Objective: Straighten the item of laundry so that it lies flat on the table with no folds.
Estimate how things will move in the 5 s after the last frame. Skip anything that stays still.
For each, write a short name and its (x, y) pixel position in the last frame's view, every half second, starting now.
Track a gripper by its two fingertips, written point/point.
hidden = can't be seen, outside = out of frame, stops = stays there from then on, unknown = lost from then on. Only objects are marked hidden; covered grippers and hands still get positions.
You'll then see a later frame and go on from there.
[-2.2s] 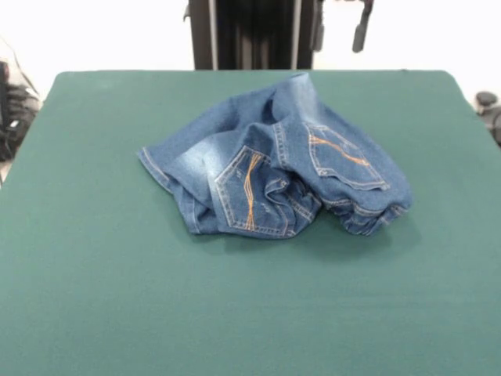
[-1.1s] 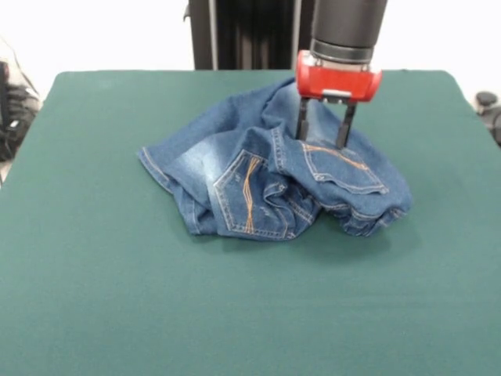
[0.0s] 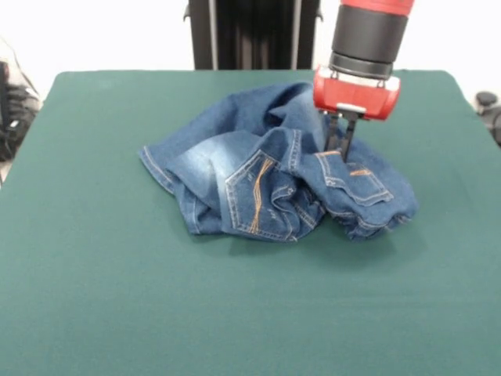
blue denim jeans: (282, 164) (287, 162) (318, 139) (348, 105) (369, 86) (388, 76) (412, 78) (441, 84) (455, 88) (472, 94) (481, 95)
gripper: (337, 160)/(337, 160) (343, 155)/(343, 155) (386, 84)/(386, 84) (422, 17)/(422, 17) outside outside outside outside outside outside outside

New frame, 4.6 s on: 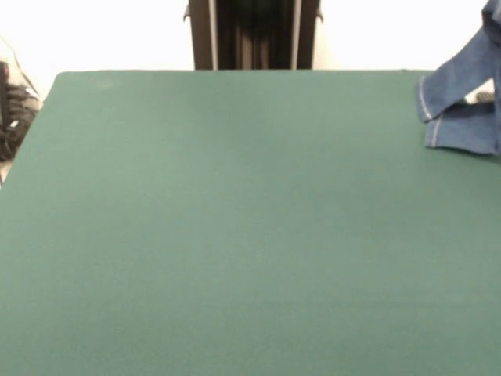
blue denim jeans: (474, 94) (483, 96) hidden hidden hidden hidden (469, 108) (445, 110) (404, 118) (385, 101) (387, 78)
gripper: outside outside outside outside outside outside outside (443, 36)/(443, 36) (354, 60)/(354, 60) (329, 31)/(329, 31) outside

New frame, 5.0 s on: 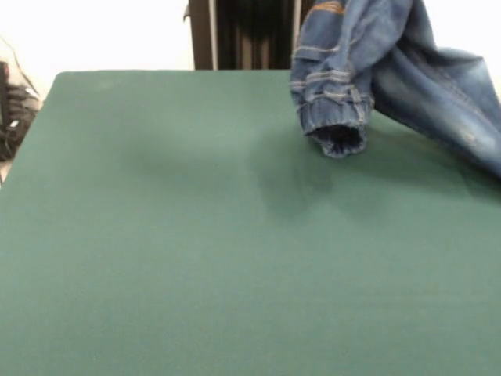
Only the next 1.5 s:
blue denim jeans: (387, 78) (394, 83) (420, 76) (427, 61)

